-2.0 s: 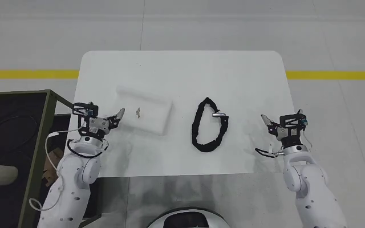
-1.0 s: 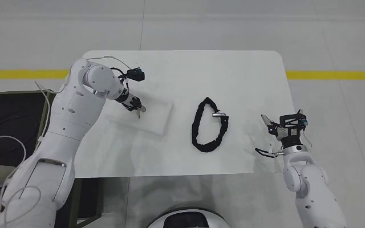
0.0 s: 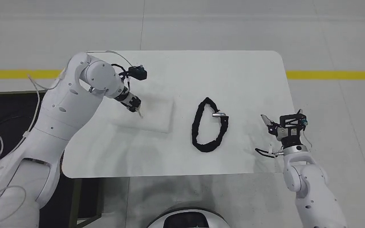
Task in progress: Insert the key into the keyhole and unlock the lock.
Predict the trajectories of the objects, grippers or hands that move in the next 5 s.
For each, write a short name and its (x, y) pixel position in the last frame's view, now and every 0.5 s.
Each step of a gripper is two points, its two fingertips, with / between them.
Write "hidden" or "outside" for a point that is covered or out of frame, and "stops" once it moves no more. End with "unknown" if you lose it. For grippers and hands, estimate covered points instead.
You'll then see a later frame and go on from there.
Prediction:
small metal key: (140, 113) (138, 97) (137, 80) (136, 71) stops
robot's left gripper: (139, 108)/(140, 108) (141, 75)/(141, 75) (131, 67)/(131, 67) stops
robot's right gripper: (260, 116)/(298, 111) (260, 116)/(298, 111) (260, 116)/(298, 111) (260, 116)/(298, 111) (229, 114)/(259, 100) (214, 116)/(240, 93) (214, 117)/(239, 93) (219, 129)/(238, 113) (215, 137)/(233, 122) (206, 135)/(231, 125) (210, 127)/(234, 120)

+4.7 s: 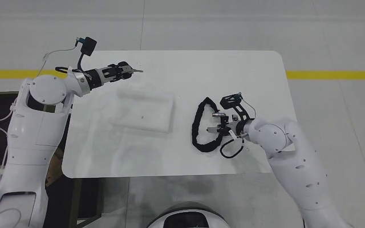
small metal key: (136, 71) (136, 71) (136, 71) (138, 68) (152, 60) (175, 69) (186, 92) (192, 100) stops
black chain lock with silver cylinder: (209, 124) (209, 124) (208, 124) (206, 122) (206, 116) (212, 110) (212, 119) (210, 120) stops
robot's left gripper: (131, 67)/(131, 67) (131, 67)/(131, 67) (131, 67)/(131, 67) (131, 67)/(131, 67) (148, 56)/(147, 56) (167, 63)/(167, 63) (180, 90)/(180, 90) (186, 95)/(186, 95) (188, 96)/(188, 96) stops
robot's right gripper: (207, 131)/(232, 121) (213, 124)/(231, 119) (221, 120)/(221, 120) (216, 110)/(216, 110) (211, 106)/(211, 106) (216, 101)/(216, 101) (216, 113)/(216, 113) (213, 113)/(213, 113) (213, 113)/(213, 113) (212, 113)/(212, 113) (210, 114)/(210, 113)

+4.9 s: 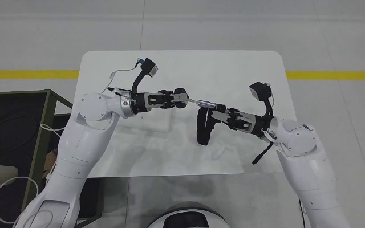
small metal key: (193, 101) (192, 102) (190, 103) (194, 102) (193, 104) (195, 104) (197, 104) (197, 107) (196, 109) (197, 108) (199, 105)
robot's left gripper: (189, 96)/(189, 96) (190, 100)/(190, 100) (189, 96)/(190, 95) (182, 98)/(182, 94) (187, 102)/(187, 102) (187, 102)/(187, 102) (191, 103)/(191, 104) (194, 106)/(194, 106) (193, 112)/(193, 113) (185, 99)/(185, 99) (161, 80)/(172, 86)
robot's right gripper: (210, 114)/(210, 113) (208, 115)/(208, 115) (209, 114)/(209, 114) (215, 113)/(215, 113) (211, 115)/(211, 115) (210, 115)/(210, 115) (215, 115)/(215, 115) (217, 115)/(217, 115) (217, 118)/(217, 117) (217, 112)/(217, 112) (220, 107)/(220, 107)

